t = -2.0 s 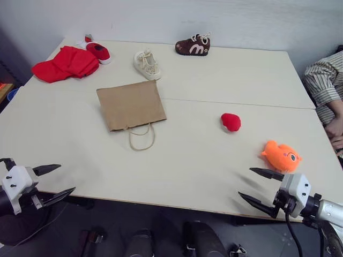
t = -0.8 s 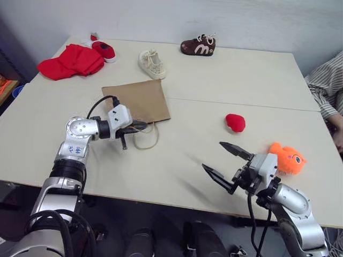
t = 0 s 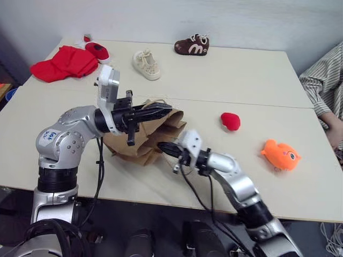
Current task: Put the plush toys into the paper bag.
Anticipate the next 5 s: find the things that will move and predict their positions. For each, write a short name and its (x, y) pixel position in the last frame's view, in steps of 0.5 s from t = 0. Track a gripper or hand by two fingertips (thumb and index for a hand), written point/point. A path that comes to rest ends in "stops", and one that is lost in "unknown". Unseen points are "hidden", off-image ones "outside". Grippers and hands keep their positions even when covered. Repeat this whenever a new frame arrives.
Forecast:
brown paper bag: (144, 133) (146, 136) (145, 136) (151, 135) (152, 134) (154, 132) (150, 132) (146, 133) stops
orange plush fish: (280, 156) (282, 157) (282, 157) (284, 158) (283, 157) (279, 157) (228, 150) (176, 144) (145, 139) (147, 144) (146, 144)
red plush toy: (230, 121) (233, 122) (233, 122) (234, 122) (233, 122) (237, 123) (235, 122) (233, 121) (232, 121) (234, 122) (229, 121)
left gripper: (171, 106)/(172, 109) (160, 80)/(161, 82) (151, 72)/(151, 74) (171, 93)/(172, 95) (171, 93)/(172, 96) (171, 94)/(171, 96) (172, 91)/(173, 93) (174, 87)/(174, 90) (171, 86)/(172, 88) (163, 81)/(164, 82) (163, 82)/(164, 83)
right gripper: (158, 143)/(158, 146) (152, 152)/(152, 154) (155, 155)/(155, 157) (219, 149)/(205, 169) (301, 175)/(276, 188) (275, 149)/(264, 162) (223, 142)/(215, 154) (171, 136)/(166, 146) (144, 130)/(141, 142) (171, 130)/(165, 155) (250, 135)/(232, 150)
human hand: (327, 135)/(332, 149) (330, 137)/(335, 151) (330, 137)/(335, 151) (332, 138)/(338, 152) (331, 138)/(336, 151) (336, 139)/(341, 152) (333, 137)/(338, 150) (330, 136)/(336, 148) (329, 135)/(334, 148) (331, 136)/(337, 149) (325, 133)/(330, 146)

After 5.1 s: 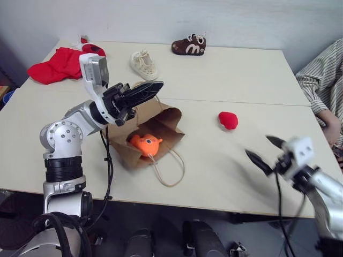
brown paper bag: (143, 133) (150, 131) (149, 131) (148, 130) (148, 129) (148, 128) (152, 129) (164, 129) (162, 123) stops
orange plush fish: (145, 145) (153, 144) (152, 145) (152, 145) (152, 144) (151, 143) (152, 141) (161, 132) (159, 134) stops
red plush toy: (228, 120) (233, 123) (203, 127) (162, 132) (162, 130) (161, 129) (160, 130) hidden (173, 123) hidden hidden
left gripper: (163, 82)/(163, 84) (165, 80)/(165, 82) (166, 78)/(166, 80) (167, 74)/(168, 76) (164, 73)/(164, 74) (161, 71)/(162, 73) (159, 70)/(159, 71) (151, 65)/(151, 67) (149, 81)/(151, 86) (129, 92)/(137, 109) (120, 102)/(130, 120)
right gripper: (266, 136)/(245, 149) (231, 114)/(221, 121) (197, 123)/(194, 128) (162, 131)/(159, 137) (177, 136)/(172, 146) (186, 144)/(180, 156) (180, 150)/(175, 156) (194, 116)/(193, 118) (199, 119)/(199, 120) (213, 128)/(212, 130) (192, 146)/(191, 148)
human hand: (324, 132)/(329, 145) (335, 138)/(340, 151) (333, 137)/(339, 151) (331, 135)/(336, 148) (330, 134)/(336, 147) (330, 134)/(335, 147) (330, 134)/(335, 147) (330, 134)/(336, 147) (333, 136)/(339, 149) stops

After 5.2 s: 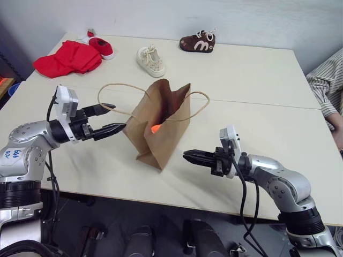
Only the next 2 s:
brown paper bag: (159, 124) (157, 123) (160, 123) (169, 122) (178, 128)
orange plush fish: (158, 134) (156, 134) (158, 133) (164, 132) (170, 138)
left gripper: (116, 106)/(126, 125) (105, 122)/(115, 139) (135, 129)/(147, 149) (149, 127)/(161, 139) (155, 133)/(159, 136)
right gripper: (183, 153)/(183, 156) (183, 150)/(182, 152) (166, 149)/(165, 152) (159, 150)/(157, 152) (195, 161)/(194, 163)

